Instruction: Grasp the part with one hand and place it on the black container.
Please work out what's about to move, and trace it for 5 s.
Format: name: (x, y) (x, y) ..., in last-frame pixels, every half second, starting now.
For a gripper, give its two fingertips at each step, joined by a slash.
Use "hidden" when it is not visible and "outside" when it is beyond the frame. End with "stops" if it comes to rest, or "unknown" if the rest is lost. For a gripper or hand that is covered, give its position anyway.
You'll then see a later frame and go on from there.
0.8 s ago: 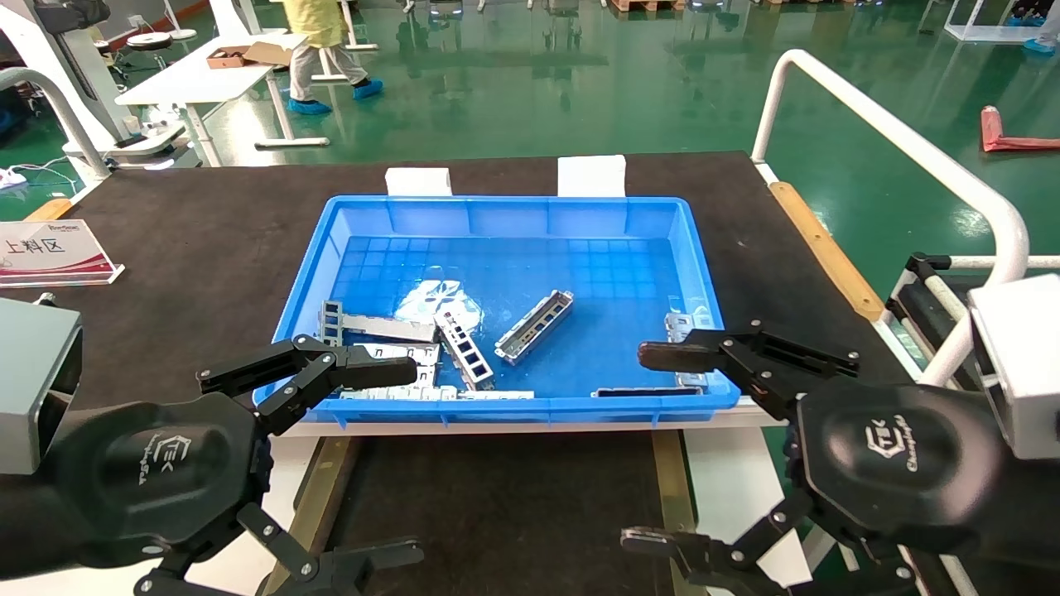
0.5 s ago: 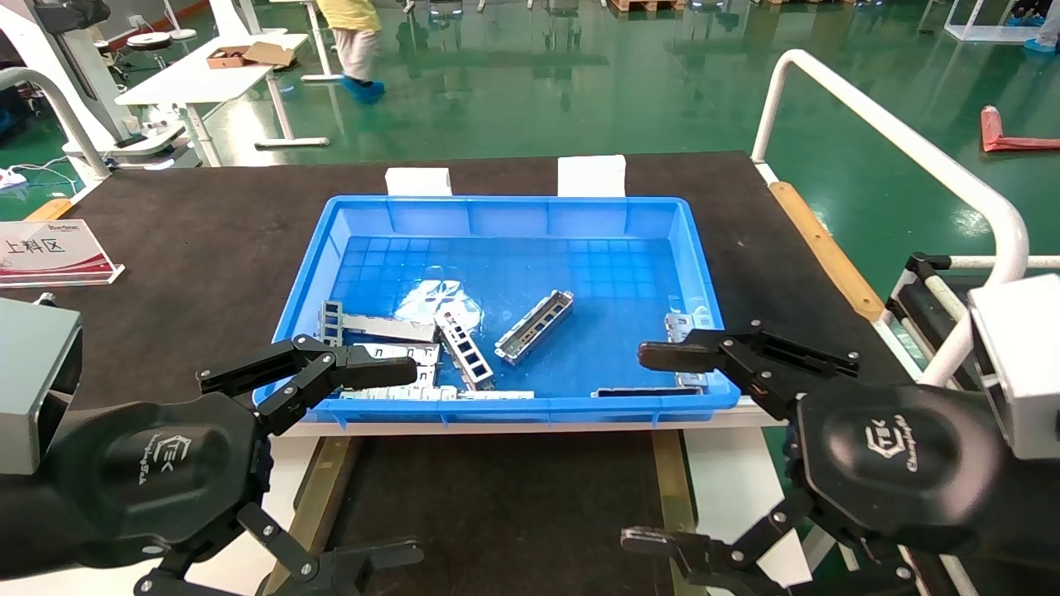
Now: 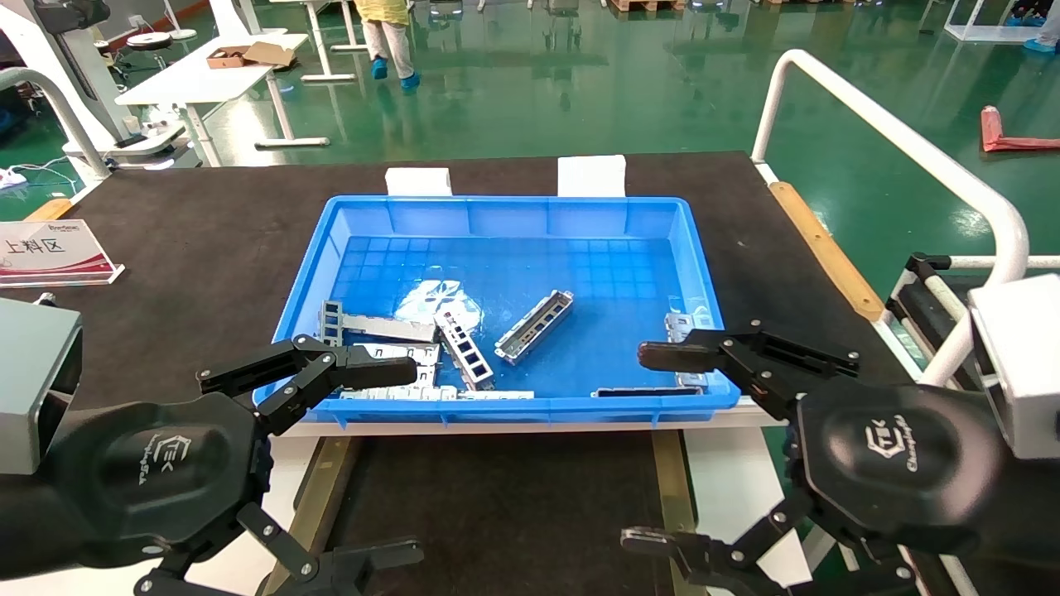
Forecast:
robot's left gripper: (404, 526)/(402, 384) (404, 526)/(402, 384) (405, 525)/(402, 383) (420, 507)/(412, 378) (464, 446)/(446, 350) (511, 377)/(484, 309) (541, 337)/(509, 284) (543, 338)/(508, 292) (538, 346)/(504, 304) (532, 350)/(507, 319) (525, 341)/(513, 326)
robot's right gripper: (692, 522)/(694, 379) (692, 522)/(694, 379) (692, 522)/(694, 379) (692, 522)/(694, 379) (692, 522)/(694, 379) (692, 522)/(694, 379) (692, 522)/(694, 379) (692, 522)/(694, 379) (689, 518)/(692, 381) (676, 496)/(679, 395) (665, 462)/(667, 420)

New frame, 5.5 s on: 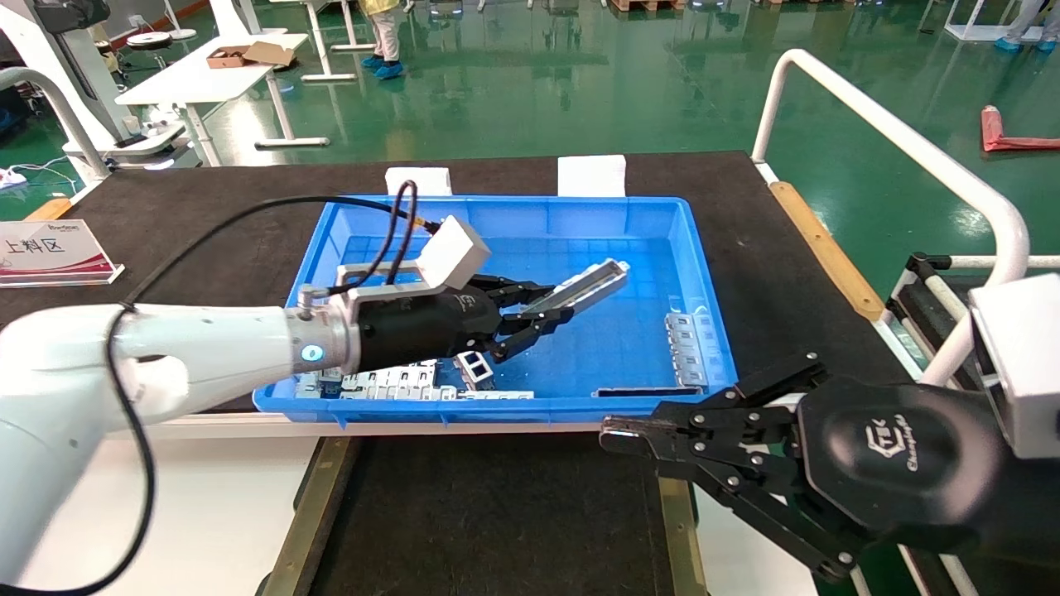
slotted silver metal part: (578, 293) (574, 334) (558, 470) (542, 551) (525, 555) (515, 502) stops
robot's left gripper: (552, 317)/(543, 304) (547, 344)/(540, 327) (526, 475)/(521, 455) (517, 575)/(510, 557) (513, 576)/(501, 566) (508, 530)/(496, 527) (513, 510)/(501, 510) (514, 509)/(502, 511) (515, 511)/(500, 513) (518, 509)/(489, 506) (511, 552)/(467, 524)
robot's right gripper: (664, 445)/(664, 436) (664, 444)/(664, 437) (664, 444)/(664, 437) (664, 444)/(664, 437) (664, 444)/(664, 437) (664, 444)/(664, 437) (664, 444)/(664, 437) (664, 444)/(664, 437) (664, 447)/(664, 434) (666, 468)/(669, 415) (678, 500)/(682, 392)

